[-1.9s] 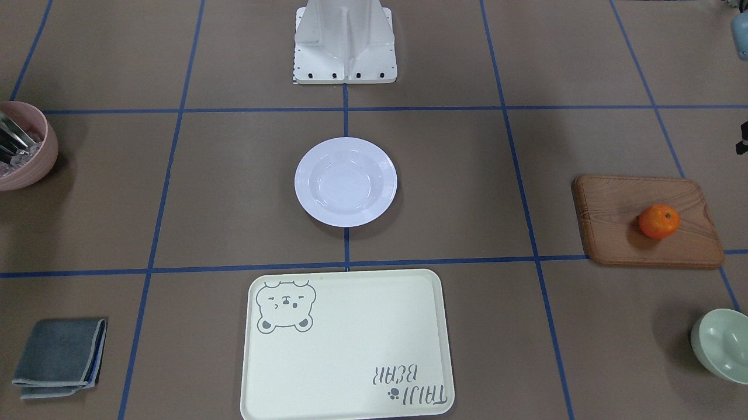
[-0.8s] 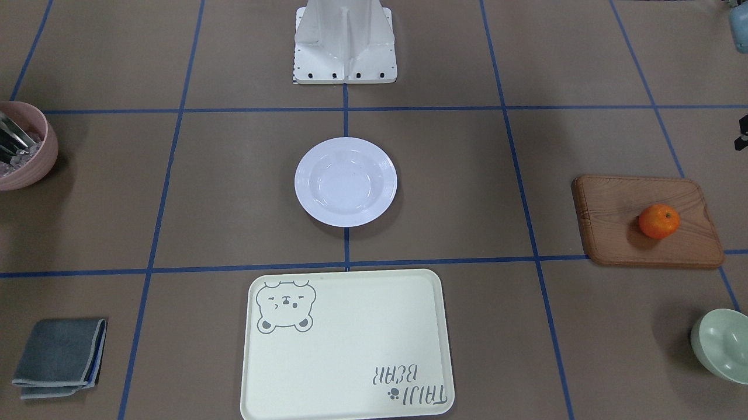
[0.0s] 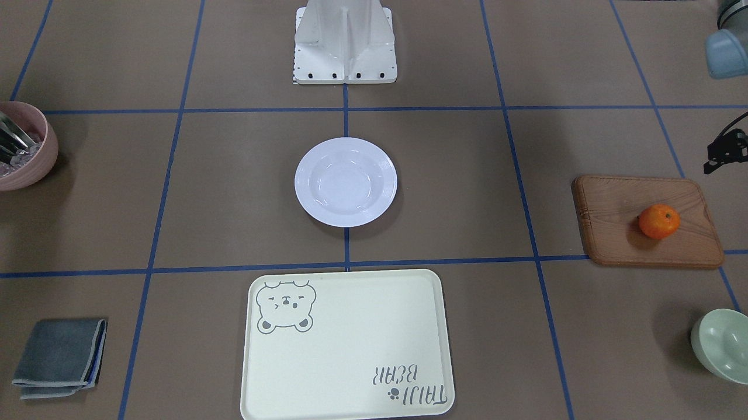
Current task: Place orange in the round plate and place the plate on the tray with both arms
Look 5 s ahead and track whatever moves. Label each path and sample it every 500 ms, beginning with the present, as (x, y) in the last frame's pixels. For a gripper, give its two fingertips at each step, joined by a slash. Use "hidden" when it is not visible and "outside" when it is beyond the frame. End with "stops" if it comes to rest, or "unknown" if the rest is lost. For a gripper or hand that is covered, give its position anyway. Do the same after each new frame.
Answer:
orange: (659, 222) (659, 222) (659, 222) (658, 223) (652, 224) (642, 226) (632, 227) (512, 212) (398, 196) (373, 188) (348, 181)
robot's left gripper: outside/(707, 171) (706, 213)/(662, 201) (689, 220)/(648, 208) (688, 229)/(646, 218) (680, 230)/(640, 219) (673, 230)/(636, 219) (649, 232)/(619, 225) (515, 214)/(484, 211) (404, 194)/(373, 193) (371, 181)/(341, 180) (361, 178)/(331, 177)

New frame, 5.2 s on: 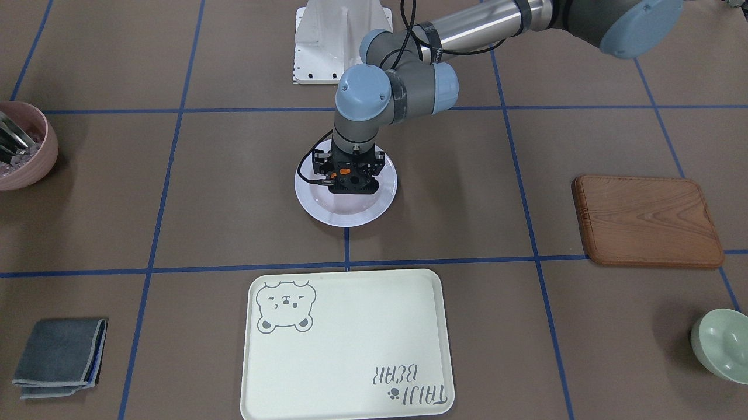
orange: (340, 178) (340, 180) (340, 180) (340, 180) (340, 180) (340, 180) (340, 180) (340, 180) (344, 180) (351, 180) (358, 180)
robot's left gripper: (360, 179)/(331, 178) (364, 179)/(326, 177) (377, 182)/(336, 180) (446, 183)/(405, 180) (503, 187)/(462, 183) (525, 190)/(483, 187) (534, 191)/(492, 189) stops
robot's right gripper: outside outside outside (81, 178)/(44, 191) (193, 182)/(159, 198) (265, 176)/(234, 192) (297, 172)/(272, 186) (312, 163)/(290, 175) (322, 161)/(307, 170) (325, 165)/(321, 167) (331, 162)/(329, 163)

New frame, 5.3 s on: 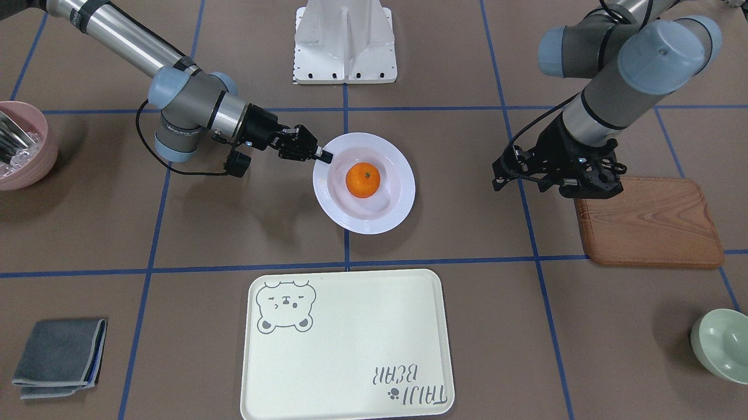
orange: (362, 180) (361, 219) (358, 257) (354, 293) (349, 322) (345, 337) (343, 342) stops
white round plate: (363, 183) (352, 213) (344, 245) (343, 279) (341, 306) (339, 321) (338, 326) stops
robot's left gripper: (539, 188)/(497, 187) (542, 188)/(500, 186) (552, 187)/(510, 185) (554, 187)/(511, 186) (554, 187)/(512, 186) (556, 188)/(514, 186) (556, 188)/(514, 187) (557, 189)/(514, 188) (557, 190)/(514, 189) (560, 191)/(518, 190) (590, 197)/(546, 194)
robot's right gripper: (332, 160)/(331, 160) (326, 175)/(325, 176) (320, 209)/(320, 209) (328, 240)/(328, 240) (335, 262)/(335, 262) (335, 273)/(335, 273) (335, 279)/(335, 278) (335, 282)/(334, 281) (337, 254)/(332, 250) (321, 213)/(308, 215) (273, 239)/(243, 243)

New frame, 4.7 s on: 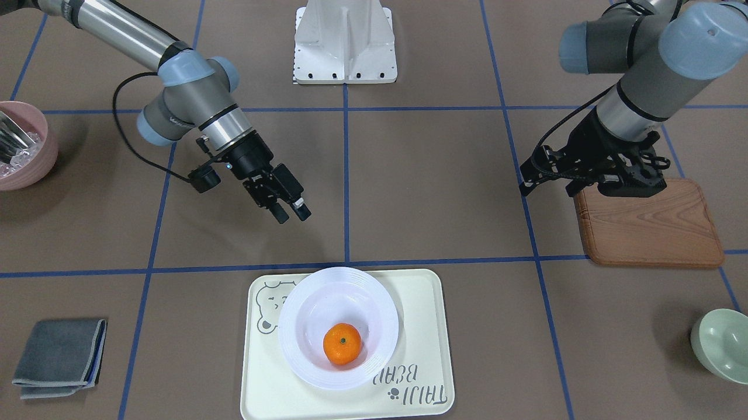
robot's left gripper: (568, 193)/(524, 192) (622, 199)/(576, 194) (699, 196)/(649, 187) outside/(714, 173) outside outside outside stops
robot's right gripper: (305, 219)/(285, 222) (226, 256)/(190, 262) (93, 261)/(44, 273) outside outside outside outside outside outside outside outside

